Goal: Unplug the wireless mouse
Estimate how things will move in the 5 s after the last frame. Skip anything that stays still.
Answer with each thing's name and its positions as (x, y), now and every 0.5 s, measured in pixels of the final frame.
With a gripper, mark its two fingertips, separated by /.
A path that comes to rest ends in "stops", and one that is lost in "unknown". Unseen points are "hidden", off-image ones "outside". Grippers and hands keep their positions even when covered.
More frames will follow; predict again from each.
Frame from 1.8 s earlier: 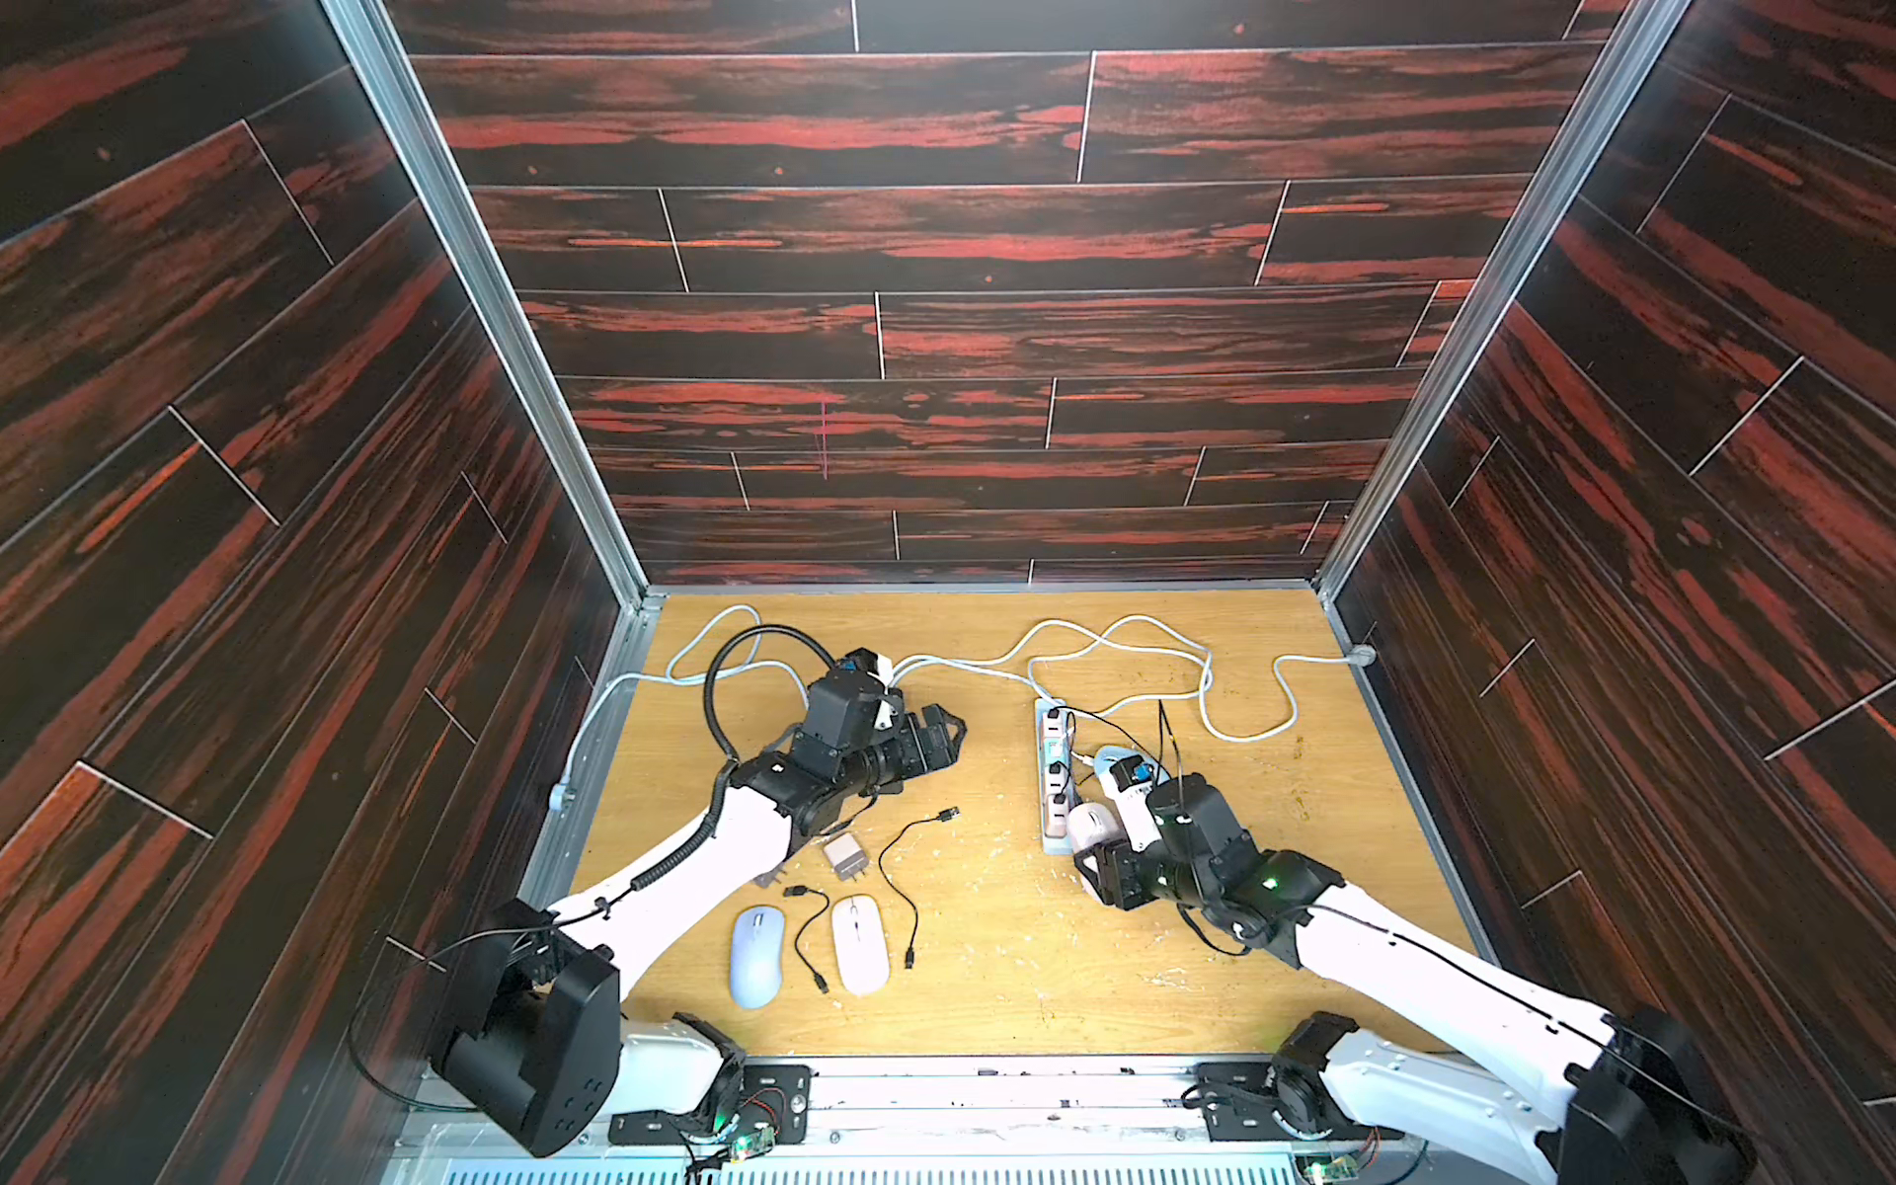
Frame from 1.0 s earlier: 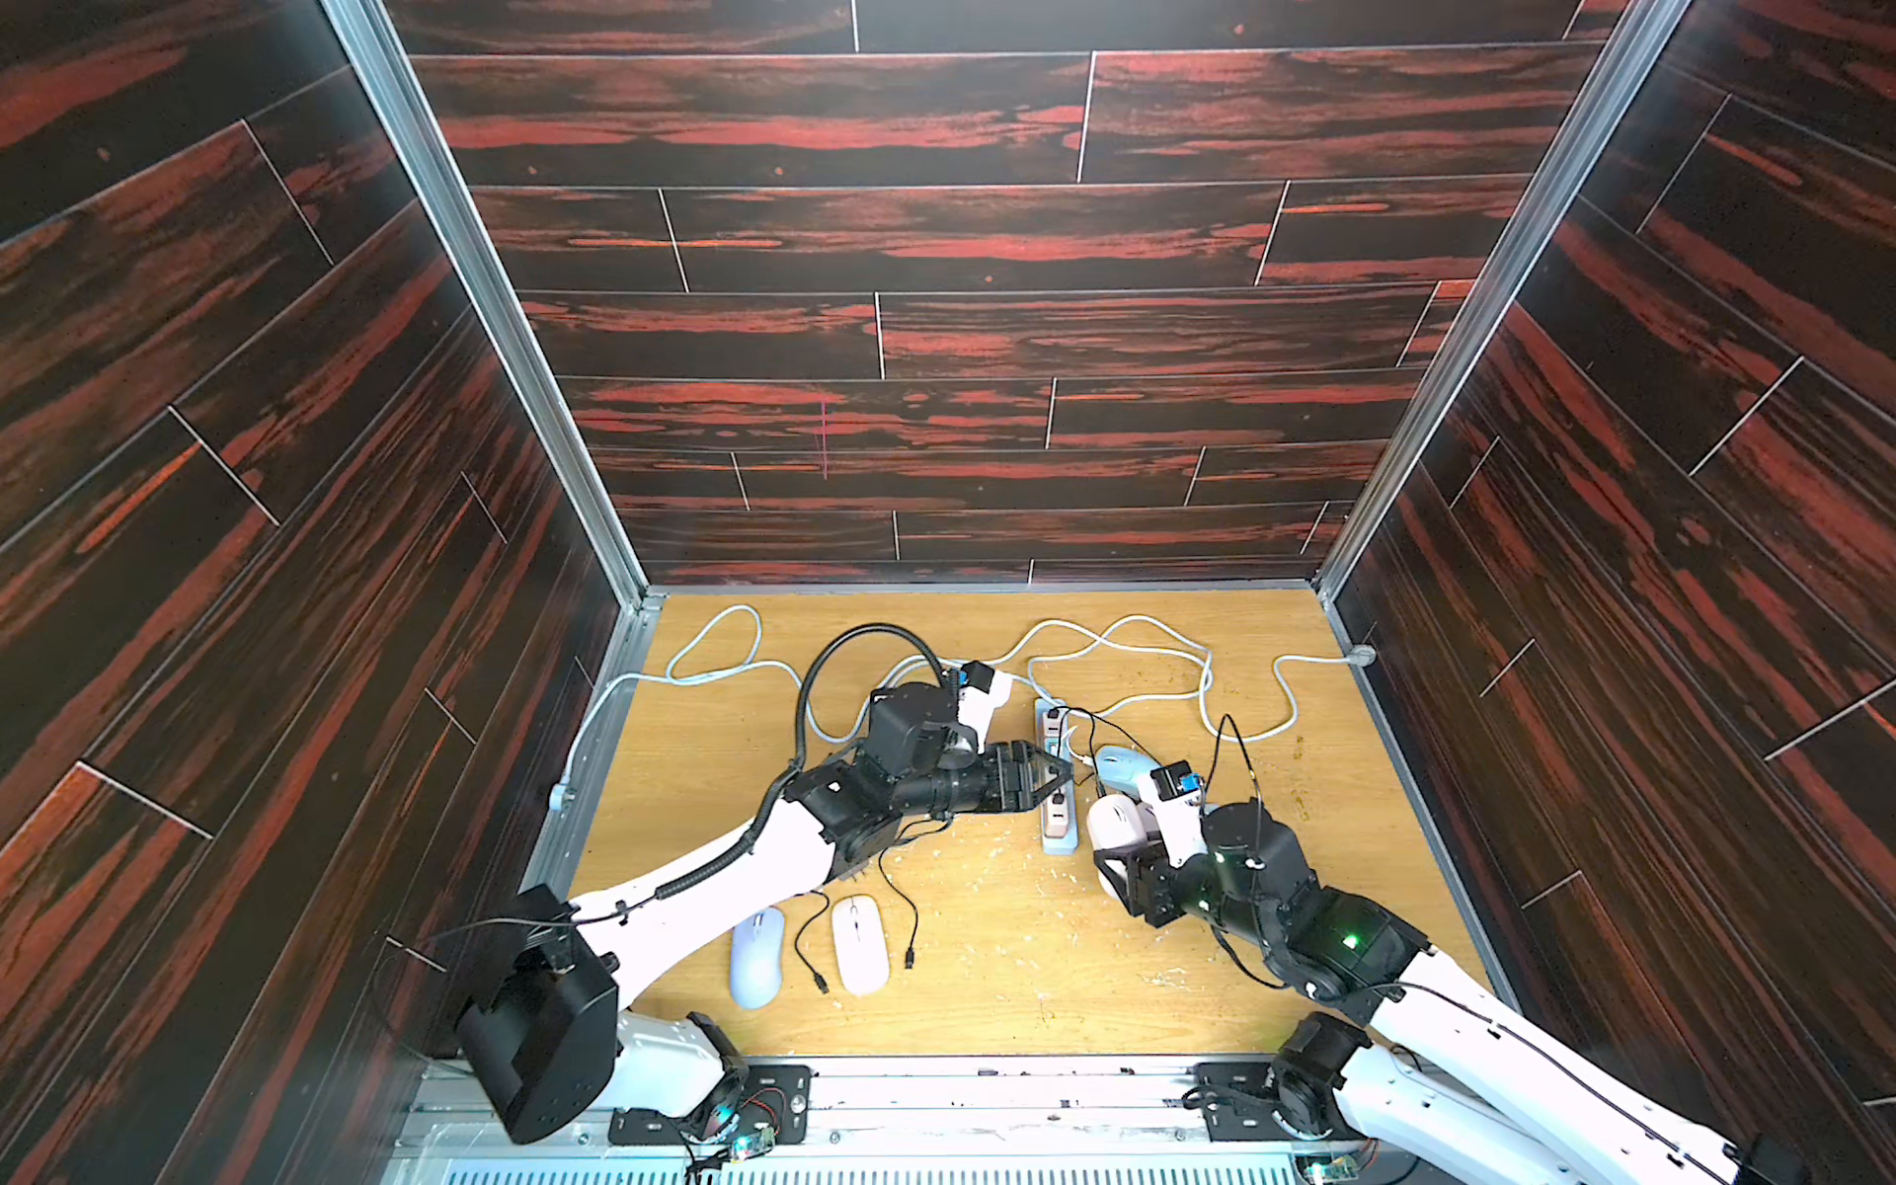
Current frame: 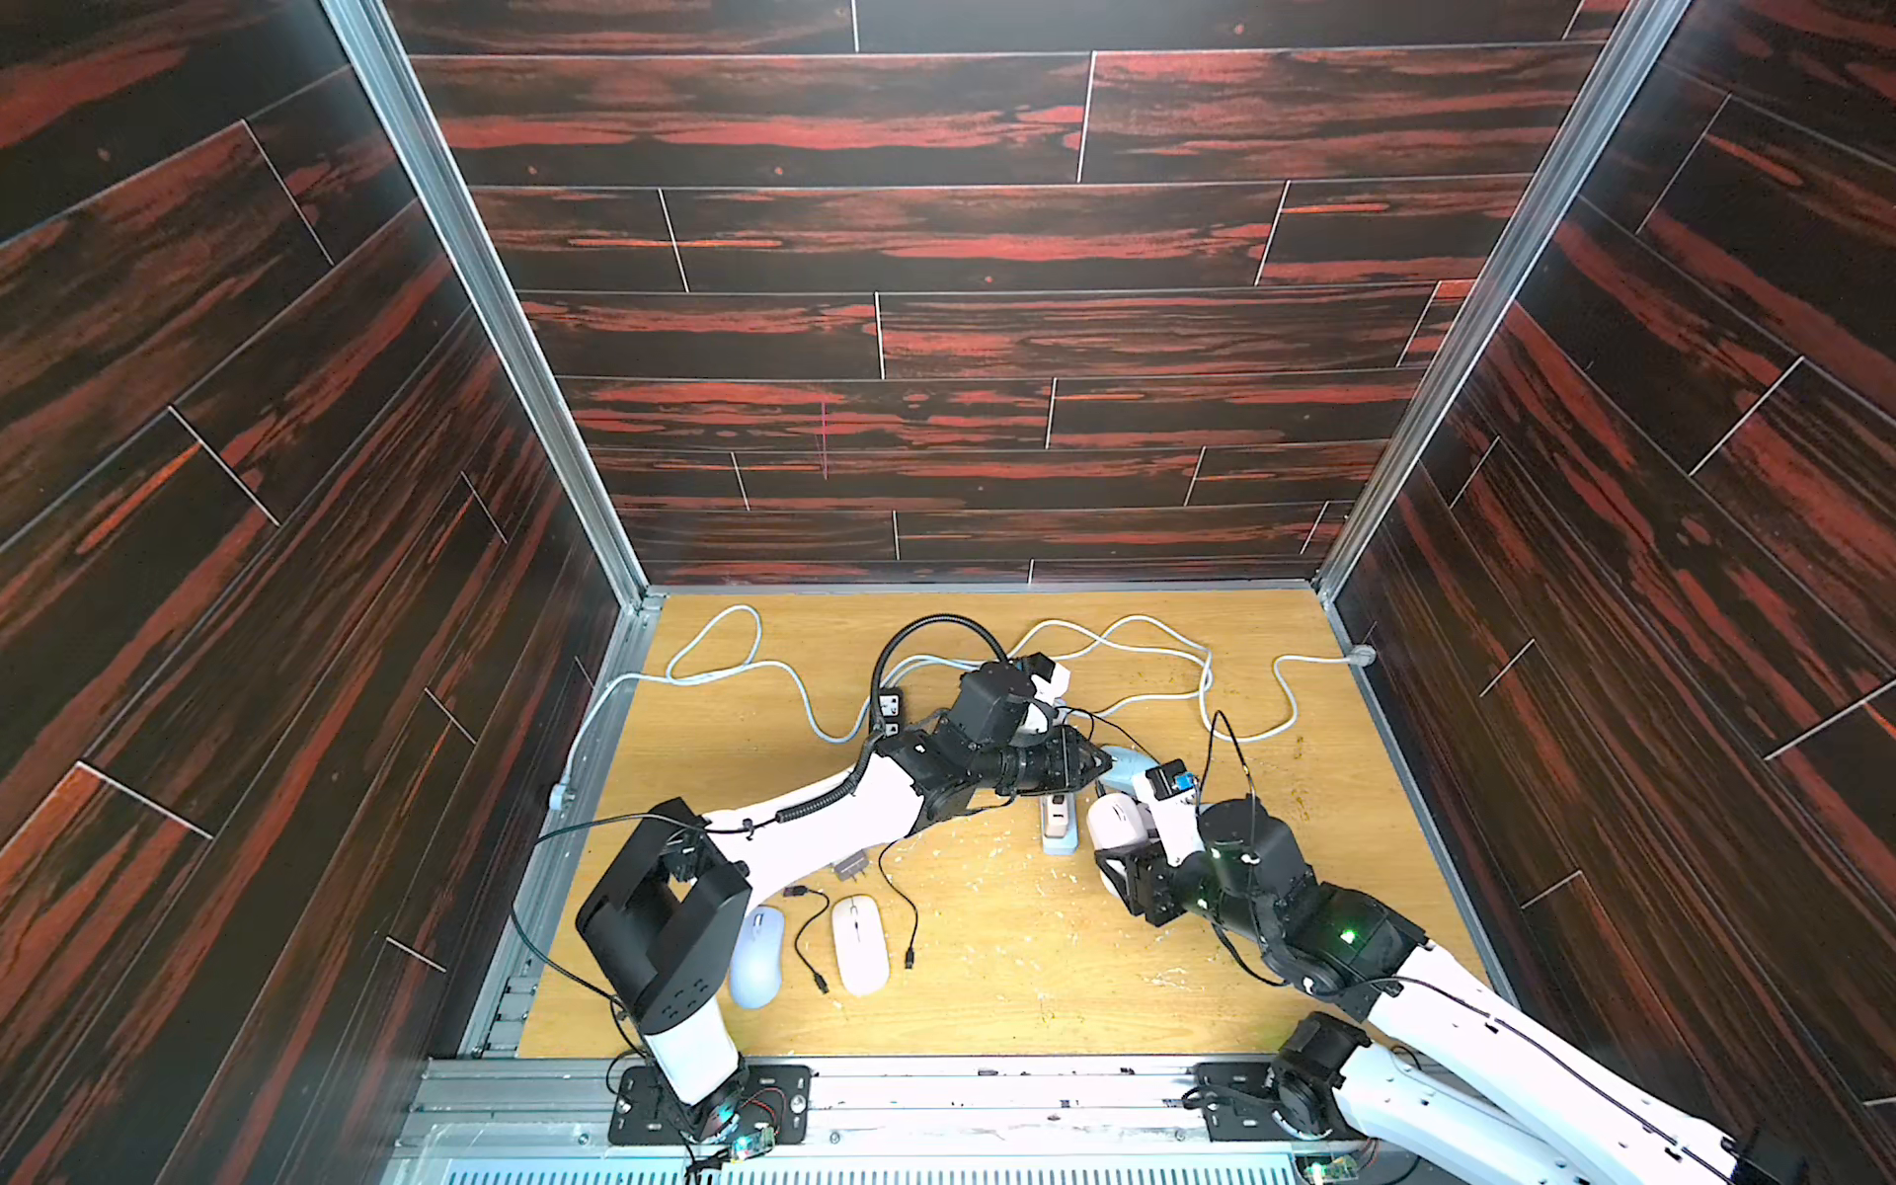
pale pink wireless mouse: (1117, 829) (1111, 842) (1101, 872) (1096, 889) (1061, 888) (1001, 898) (979, 935) (968, 942) stops
robot's left gripper: (1098, 766)/(1112, 764) (1102, 754)/(1104, 754) (1087, 723)/(1089, 722) (1079, 720)/(1082, 719) (1051, 733)/(1065, 731) (925, 715)/(962, 706) (870, 734)/(910, 723) (864, 739)/(903, 728) (863, 747)/(902, 735) (882, 753)/(925, 744) (938, 774)/(980, 767)
robot's right gripper: (1103, 850)/(1139, 834) (1101, 853)/(1137, 838) (1074, 895)/(1109, 878) (1075, 905)/(1110, 894) (1035, 912)/(1070, 899) (980, 908)/(1019, 902) (946, 933)/(986, 930) (939, 942)/(982, 940) (919, 943)/(966, 936) (990, 873)/(1038, 870) (1053, 812)/(1096, 814)

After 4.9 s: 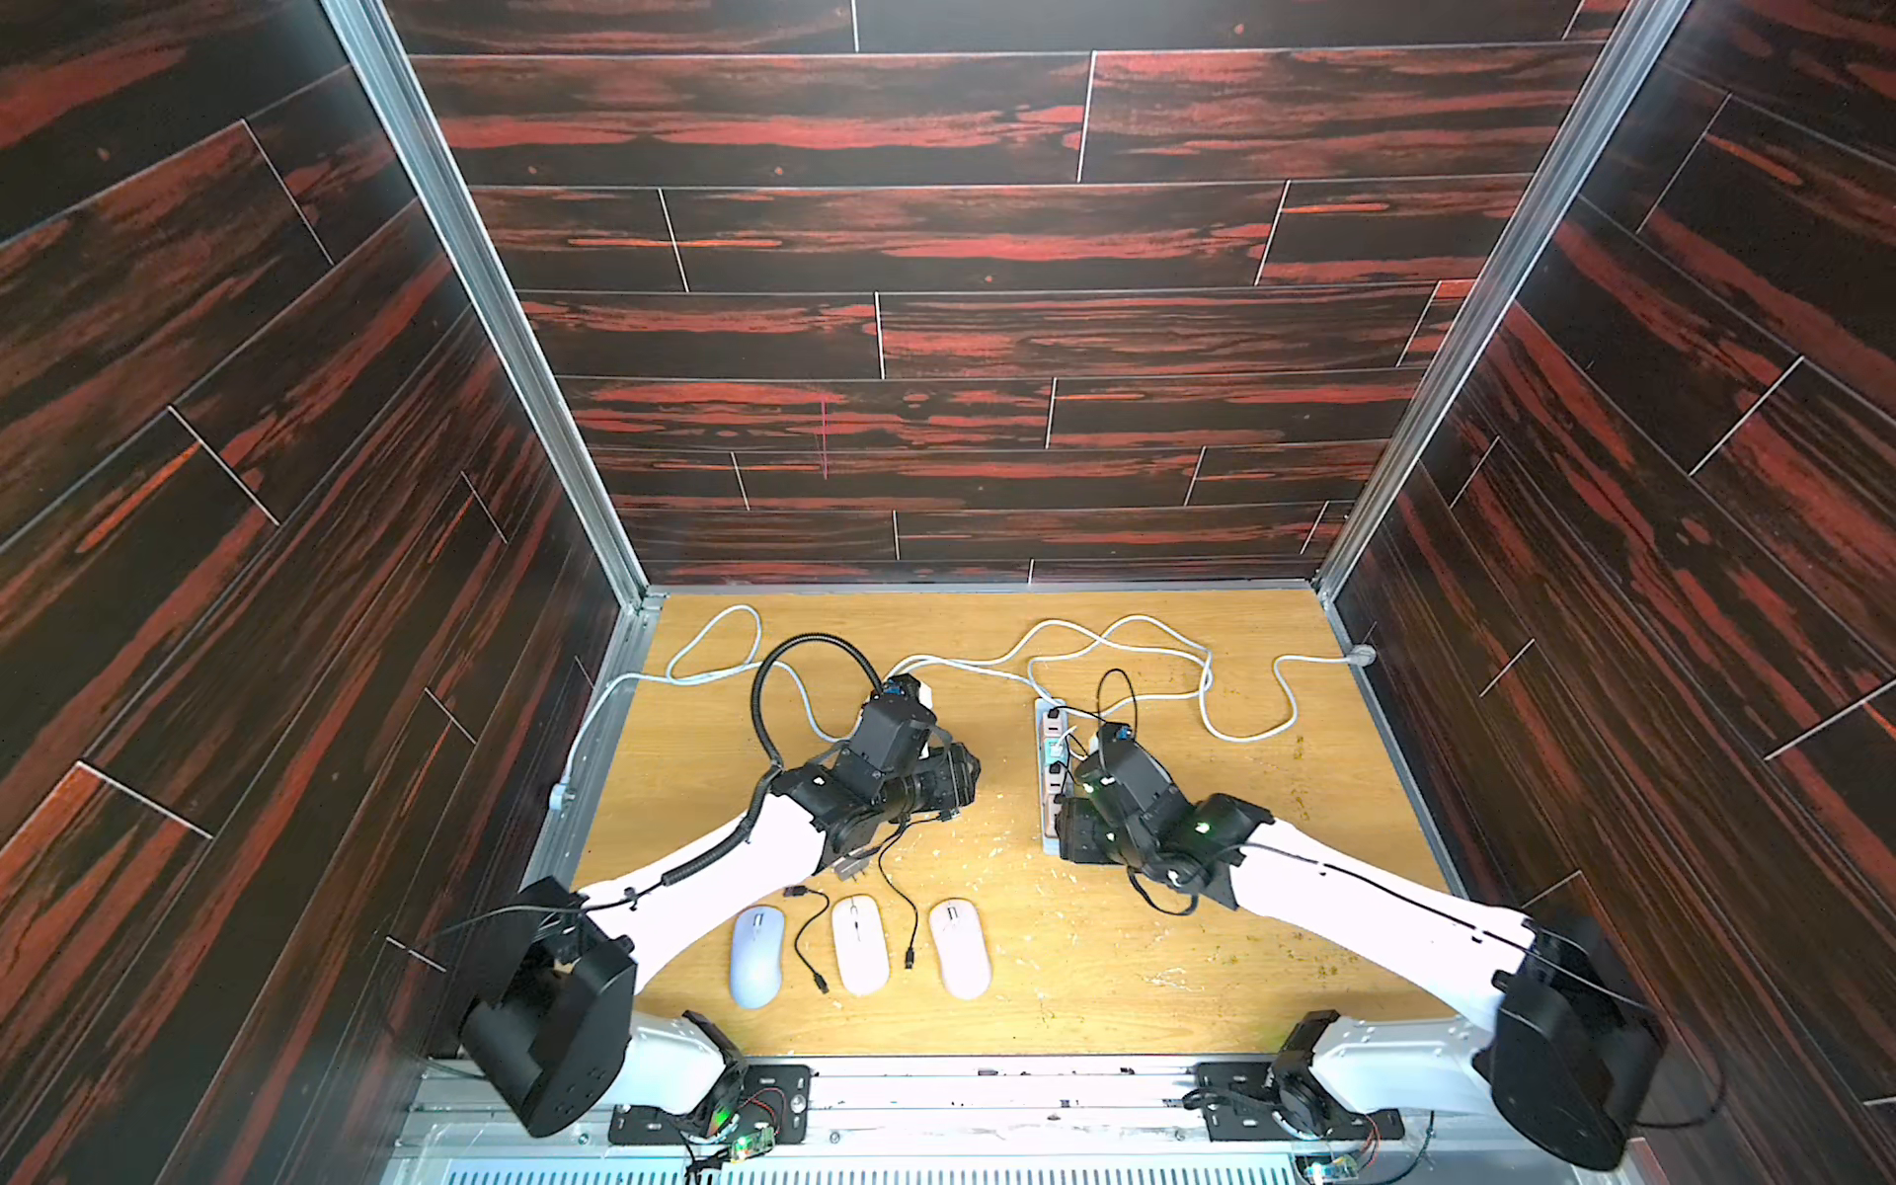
robot's left gripper: (935, 773)/(977, 766) (937, 758)/(978, 751) (933, 765)/(973, 758) (941, 787)/(980, 779) (975, 814)/(1010, 807) (1006, 837)/(1042, 829) (1022, 834)/(1049, 826) (1033, 829)/(1048, 825) stops
robot's right gripper: (1059, 815)/(1102, 817) (1047, 805)/(1083, 806) (1047, 798)/(1064, 798) (1053, 797)/(1070, 798) (1055, 782)/(1072, 785) (1049, 778)/(1064, 782) (1048, 776)/(1064, 781) (1053, 774)/(1067, 779) (1058, 773)/(1073, 778) (1066, 773)/(1080, 778) (1075, 770)/(1088, 776)

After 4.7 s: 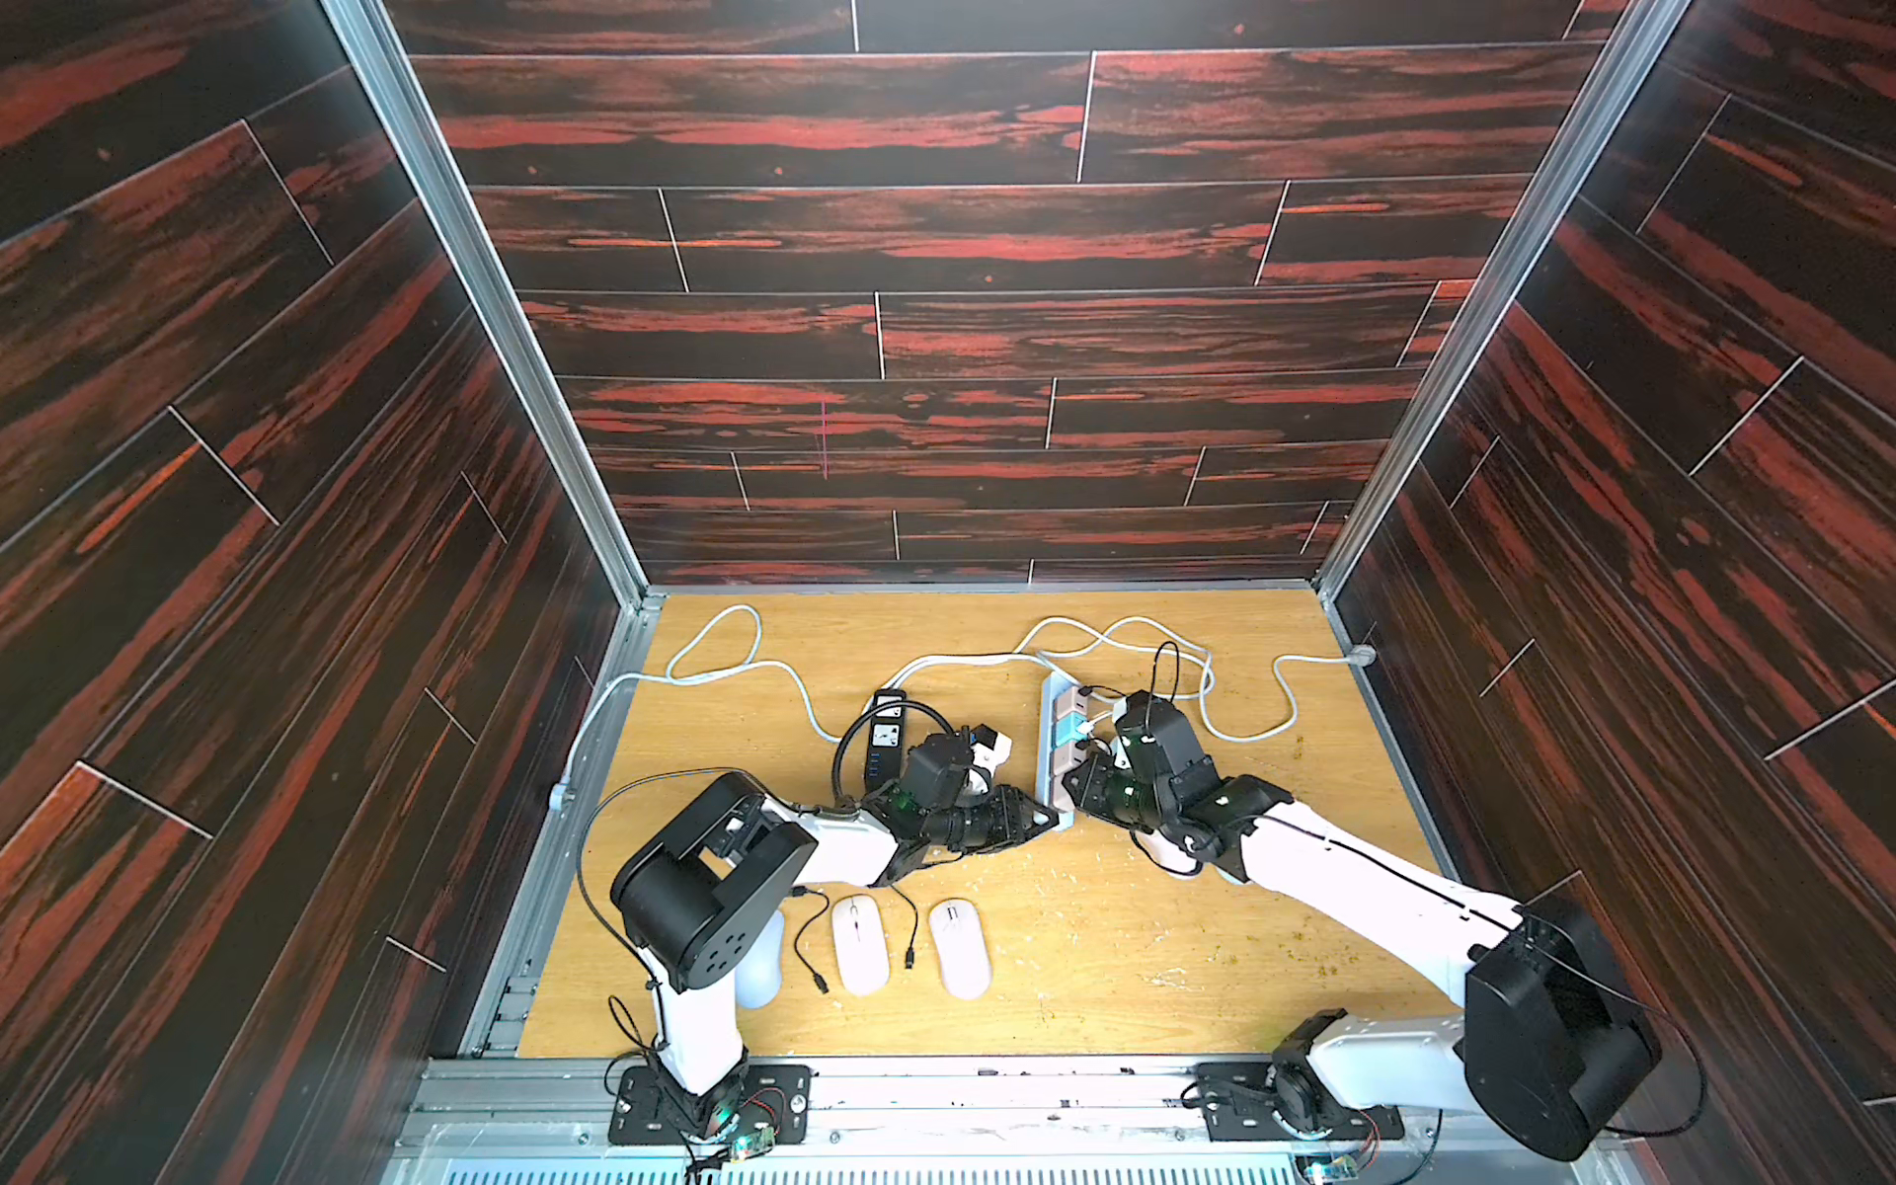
small pink USB charger: (1072, 782) (1081, 779) (1088, 779) (1092, 777) (1081, 754) (1054, 742) (1026, 760) stops
short black USB cable: hidden hidden hidden hidden (1108, 761) (1092, 757) (1071, 765) stops
robot's left gripper: (1040, 823)/(1053, 818) (1041, 820)/(1054, 815) (1001, 810)/(1015, 804) (992, 826)/(1022, 814) (935, 772)/(1000, 772) (955, 721)/(1008, 766) (991, 739)/(1030, 812) (1000, 744)/(1027, 790) stops
robot's right gripper: (1072, 771)/(1086, 777) (1079, 771)/(1092, 777) (1095, 762)/(1110, 767) (1100, 760)/(1116, 765) (1096, 745)/(1111, 748) (1067, 710)/(1080, 711) (1026, 753)/(1036, 752) (1014, 757)/(1024, 755) (1013, 751)/(1025, 749) (1024, 736)/(1042, 731) (1020, 736)/(1034, 734)

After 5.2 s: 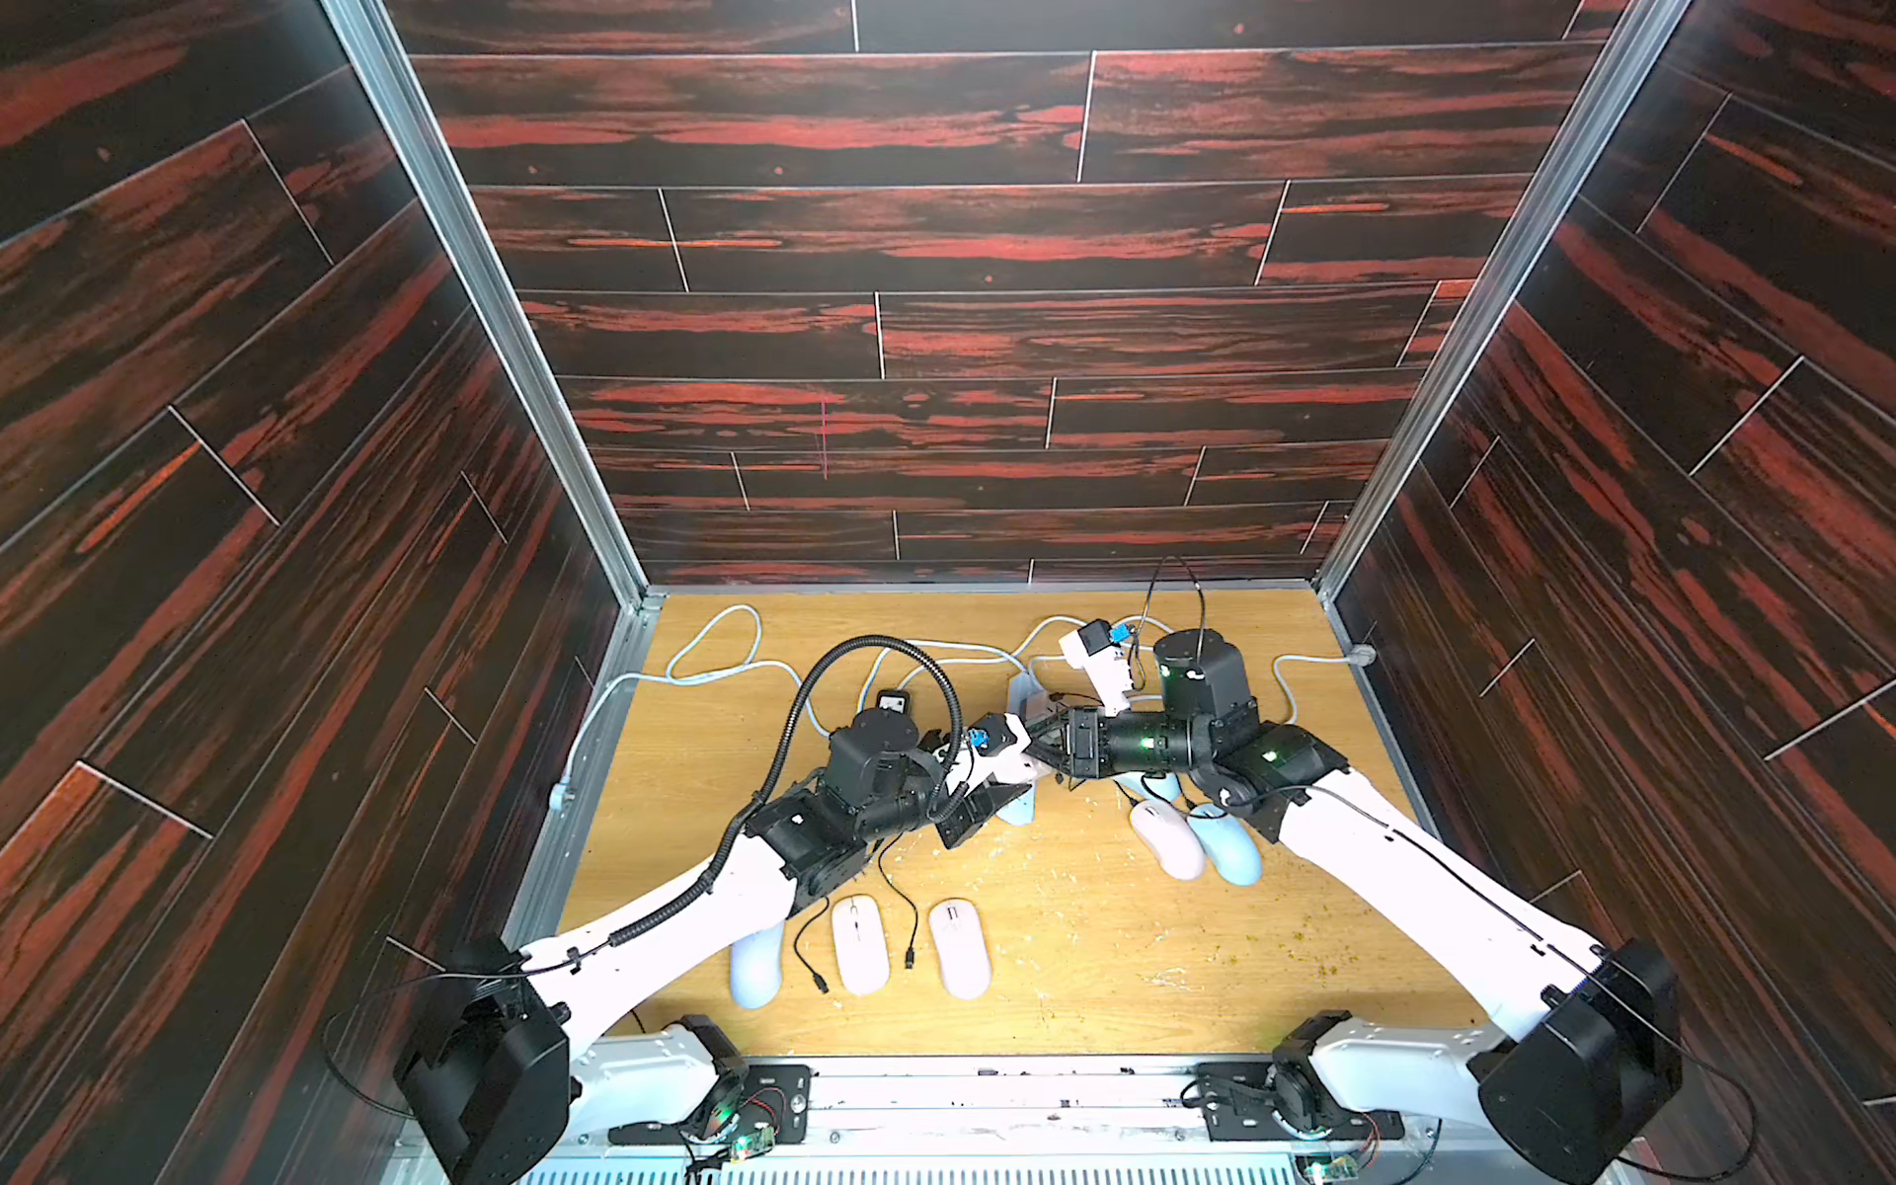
small pink USB charger: (1016, 761) (1013, 767) (1003, 782) (982, 800) hidden hidden hidden hidden hidden (945, 856) (945, 856)
short black USB cable: (1063, 755) (1063, 755) (1068, 759) (1071, 761) (1075, 770) (1079, 782) (1091, 782) (1098, 782) (1096, 782) (1107, 776) (1086, 772)
robot's left gripper: (1012, 755)/(1029, 789) (1010, 760)/(1027, 793) (1009, 773)/(1024, 807) (993, 779)/(1012, 810) (947, 793)/(977, 808) (935, 846)/(968, 851) (942, 863)/(975, 861) (924, 862)/(957, 858) (927, 866)/(965, 861) (922, 842)/(978, 837) (950, 749)/(1011, 797)
robot's right gripper: (1021, 735)/(1031, 733) (1022, 737)/(1026, 736) (1059, 719)/(1063, 717) (1075, 718)/(1081, 717) (1067, 757)/(1074, 756) (1068, 772)/(1076, 770) (1090, 768)/(1098, 766) (1099, 768)/(1106, 767) (1095, 771)/(1103, 770) (1110, 764)/(1118, 763) (1091, 739)/(1098, 738)

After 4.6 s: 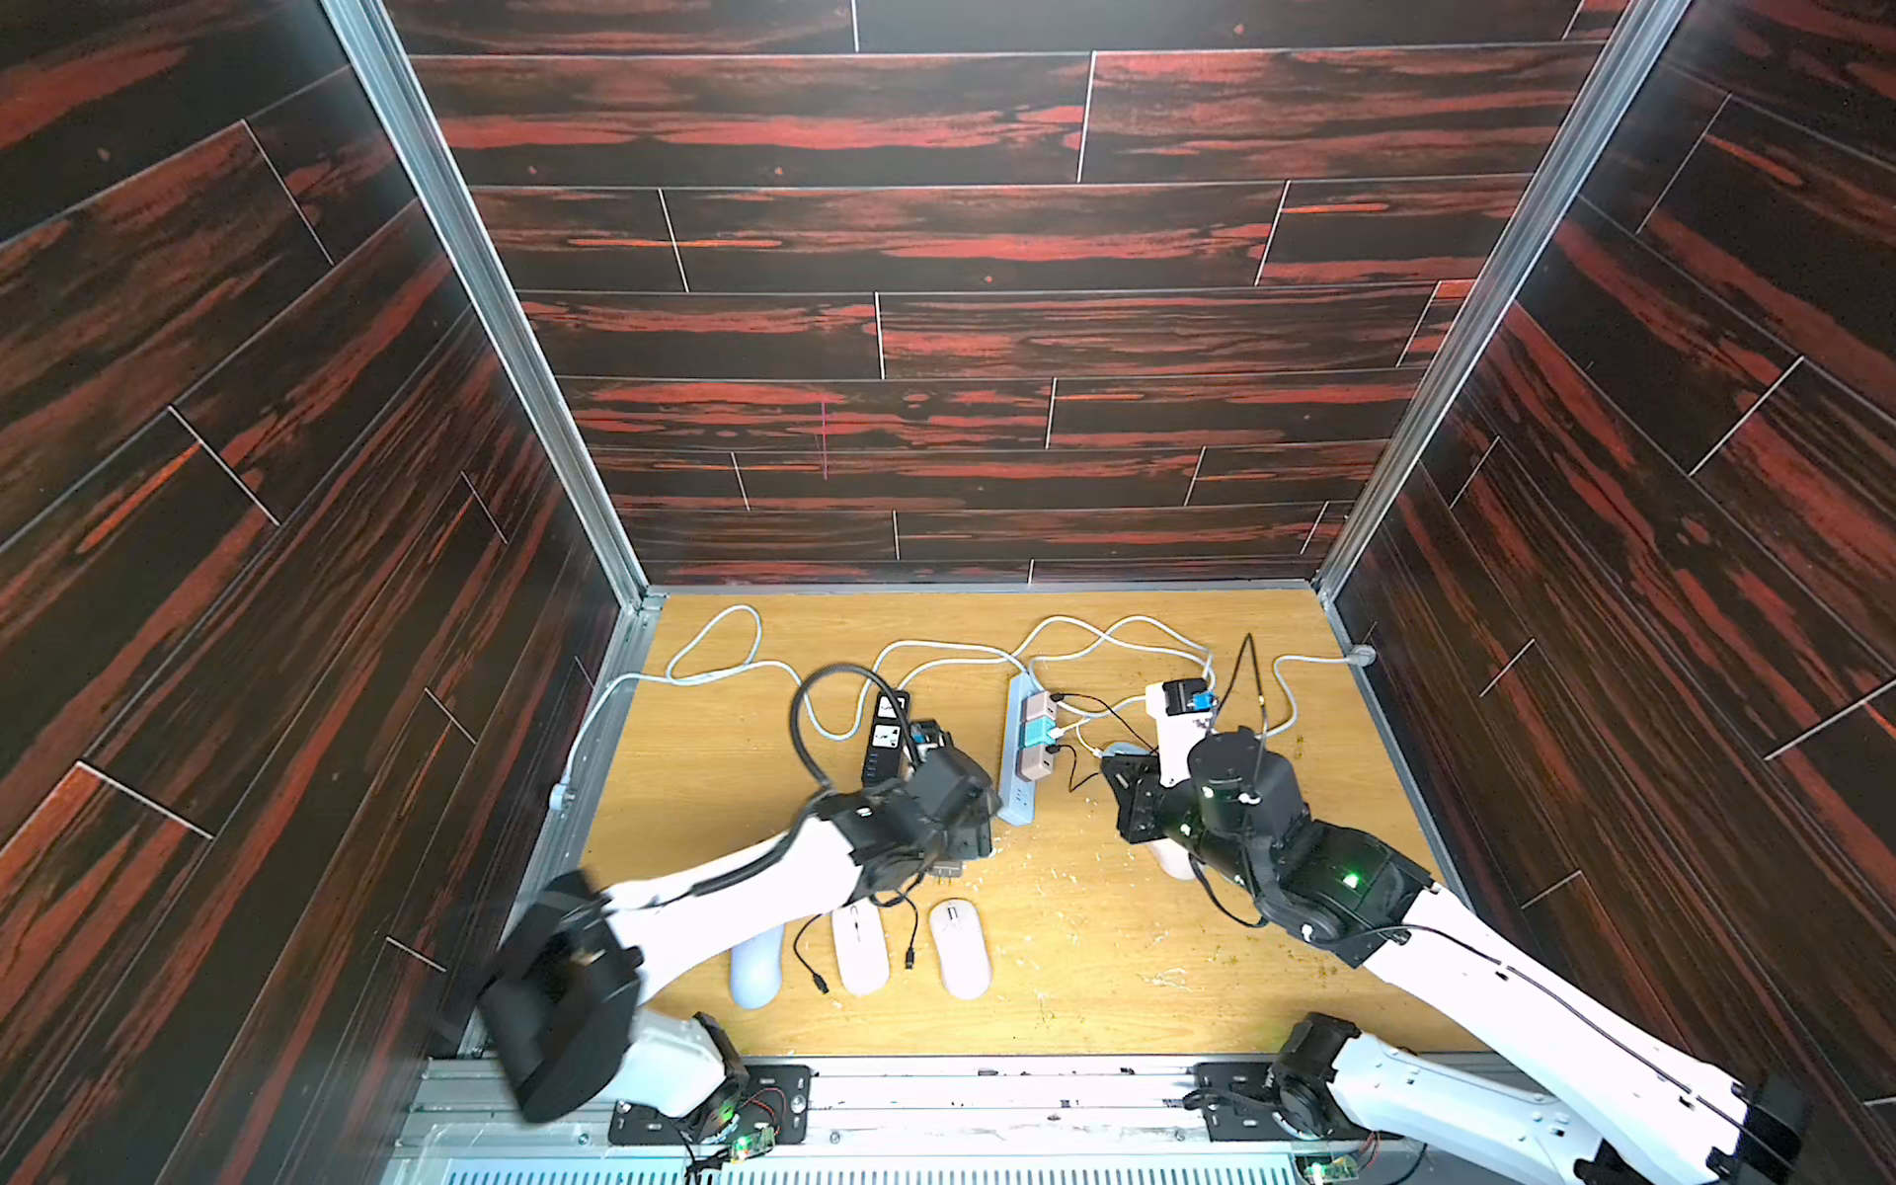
short black USB cable: (1111, 773) (1083, 772) (1054, 771) (1044, 767) (1038, 764) (1034, 763) (1035, 766) (1036, 768) (1038, 766) (1039, 755) (1033, 817)
robot's left gripper: (924, 820)/(982, 817) (960, 748)/(1017, 801) (1008, 748)/(1035, 787) (1024, 767)/(1026, 770) (980, 746)/(982, 750) (986, 780)/(988, 785) (990, 783)/(991, 788) (992, 781)/(993, 786) (993, 783)/(994, 787) (975, 740)/(986, 764) (844, 656)/(924, 671)
robot's right gripper: (1117, 758)/(1125, 757) (1077, 740)/(1084, 739) (1030, 756)/(1035, 754) (1027, 751)/(1033, 748) (1070, 764)/(1100, 737) (1054, 770)/(1071, 733) (1033, 757)/(1034, 753) (1031, 782)/(1052, 739) (1029, 742)/(1044, 716) (1042, 728)/(1042, 727) (1032, 802)/(1032, 802)

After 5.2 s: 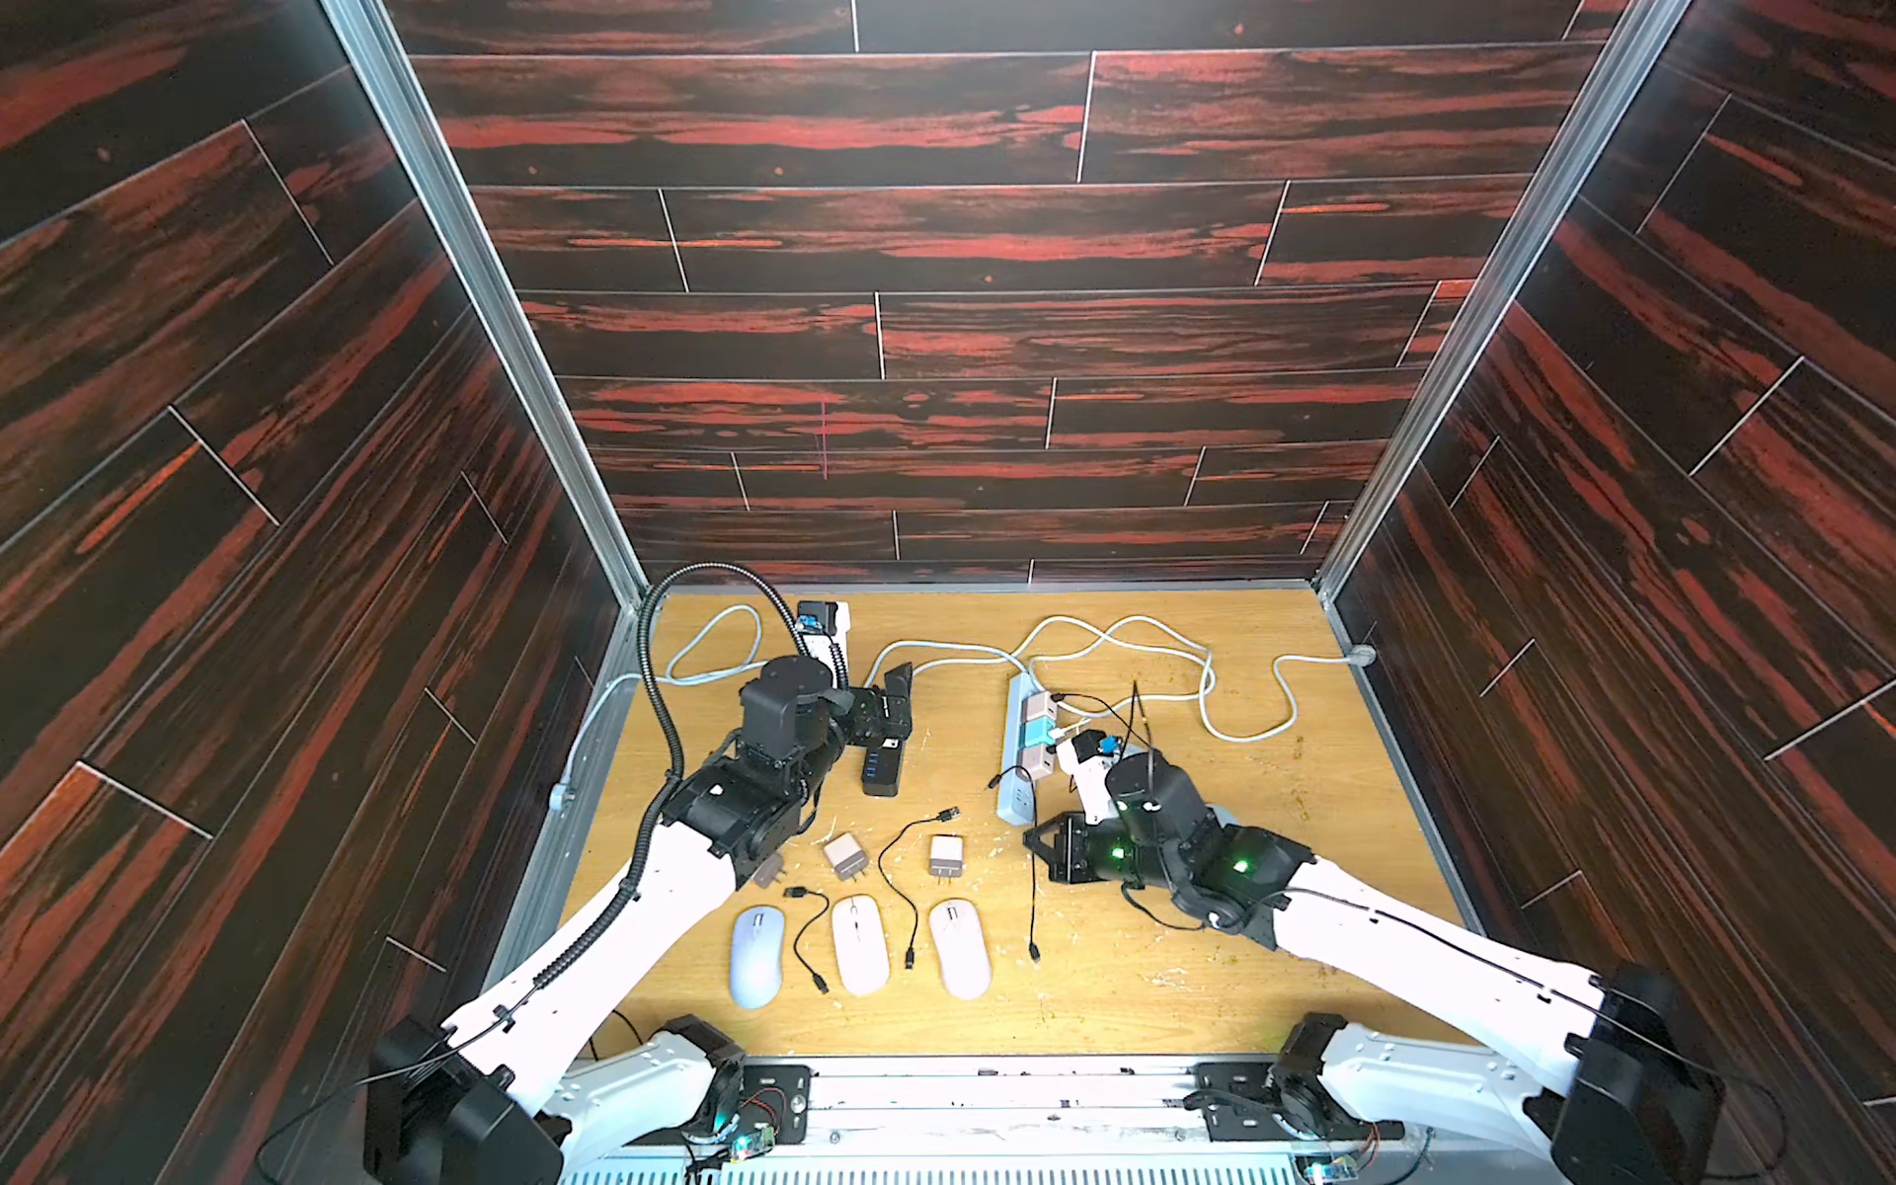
short black USB cable: (1031, 844) (1022, 904) stops
pale pink wireless mouse: hidden (1167, 838) (1167, 838) (1167, 838) (1167, 838) (1162, 841) (1157, 844) (1148, 846) (1143, 843) (1134, 827) (1118, 818)
robot's left gripper: (831, 665)/(911, 670) (831, 688)/(909, 689) (836, 700)/(912, 699) (857, 713)/(930, 712) (889, 741)/(957, 736) (894, 744)/(961, 737) (898, 750)/(964, 743) (906, 756)/(969, 749) (906, 756)/(969, 748) (922, 726)/(977, 709) (995, 728)/(1038, 714)
robot's right gripper: (1027, 832)/(1028, 831) (1011, 888)/(1012, 888) (1011, 895)/(1030, 899) (1059, 857)/(1094, 860) (1136, 822)/(1190, 832) (1131, 823)/(1196, 823) (1128, 832)/(1183, 828) (1120, 836)/(1163, 832) (1121, 840)/(1159, 835) (1116, 799)/(1152, 793) (1089, 801)/(1117, 784)

